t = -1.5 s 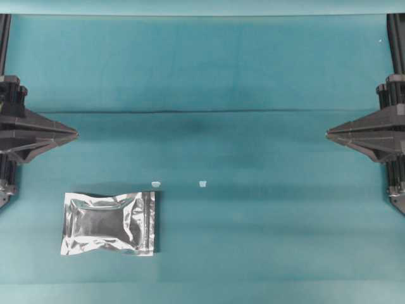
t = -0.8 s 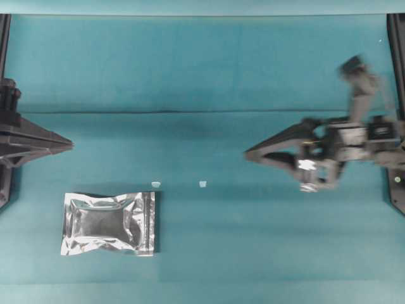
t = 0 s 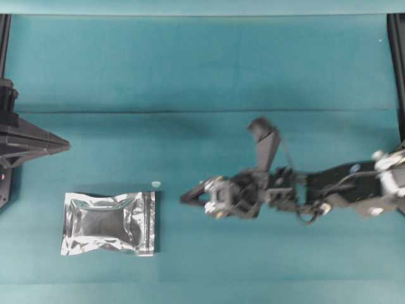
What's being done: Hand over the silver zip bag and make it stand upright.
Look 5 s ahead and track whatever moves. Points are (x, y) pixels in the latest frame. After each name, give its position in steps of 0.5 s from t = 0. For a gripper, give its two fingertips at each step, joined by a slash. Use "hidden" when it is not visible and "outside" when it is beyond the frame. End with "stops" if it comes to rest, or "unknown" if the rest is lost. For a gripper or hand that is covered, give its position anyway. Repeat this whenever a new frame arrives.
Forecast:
silver zip bag: (109, 224) (109, 224) (109, 224) (109, 224) (109, 224) (105, 224) (111, 219) (133, 209) (168, 203) (195, 170) (199, 158)
robot's left gripper: (69, 144)/(69, 144) (68, 144)/(68, 144) (58, 144)/(58, 144) (53, 143)/(53, 143) (55, 145)/(55, 145) (47, 142)/(47, 142) (45, 142)/(45, 142) (39, 140)/(39, 140) (39, 139)/(39, 139) (39, 140)/(39, 140) (46, 140)/(46, 140)
robot's right gripper: (179, 195)/(187, 196) (160, 207)/(185, 215) (147, 210)/(173, 219) (128, 208)/(156, 216) (117, 209)/(145, 217) (131, 215)/(135, 216) (131, 208)/(134, 208) (133, 196)/(135, 194) (168, 189)/(169, 186) (188, 153)/(189, 150) (193, 146)/(193, 142)

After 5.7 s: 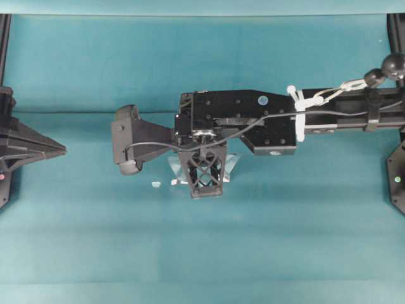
robot's left gripper: (66, 149)/(66, 149) (73, 148)/(73, 148) (102, 138)/(97, 173) (134, 145)/(133, 186) (169, 145)/(173, 183) (186, 149)/(190, 186) (202, 152)/(207, 188) (203, 159)/(205, 175) (202, 162)/(204, 175) stops
robot's right gripper: (198, 157)/(197, 153) (196, 158)/(196, 155) (197, 158)/(196, 155) (194, 160)/(193, 156) (193, 160)/(193, 157) (192, 161)/(192, 158) (193, 159)/(193, 156) (194, 157)/(193, 154) (194, 157)/(193, 153) (192, 168)/(190, 147) (181, 167)/(179, 121)

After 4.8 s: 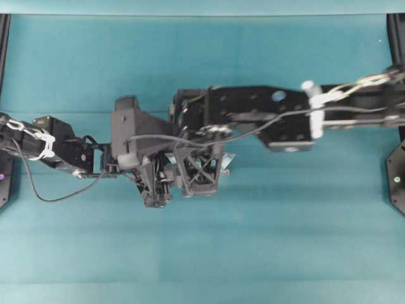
robot's right gripper: (184, 176)/(180, 133) (192, 156)/(195, 108) (242, 159)/(243, 108) (266, 168)/(266, 119) (268, 168)/(268, 119) (269, 169)/(269, 121) stops

